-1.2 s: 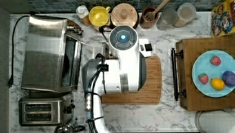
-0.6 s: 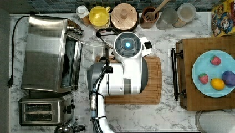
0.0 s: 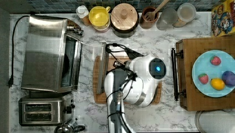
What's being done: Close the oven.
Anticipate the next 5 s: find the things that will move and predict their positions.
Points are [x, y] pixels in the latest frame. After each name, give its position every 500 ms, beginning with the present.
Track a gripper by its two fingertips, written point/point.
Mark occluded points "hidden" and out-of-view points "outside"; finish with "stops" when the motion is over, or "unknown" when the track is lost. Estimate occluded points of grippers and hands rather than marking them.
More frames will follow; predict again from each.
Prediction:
glass toaster oven door: [92, 67] [92, 67] [92, 67] [92, 67] [92, 67] [92, 67] [92, 67] [90, 67] [88, 66] [80, 65] [72, 63]
gripper: [123, 69]/[121, 68] [118, 75]/[115, 75] [119, 71]/[116, 70] [112, 75]/[110, 74] [109, 75]/[107, 75] [109, 74]/[107, 73] [109, 73]/[107, 72] [105, 72]/[103, 71] [101, 71]/[98, 70] [89, 71]/[86, 71] [70, 59]/[66, 58]

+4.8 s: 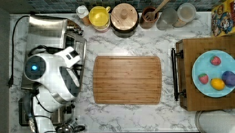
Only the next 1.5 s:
gripper: [76, 65]/[73, 64] [72, 52]/[68, 51] [76, 53]/[73, 52] [81, 47]/[77, 45]

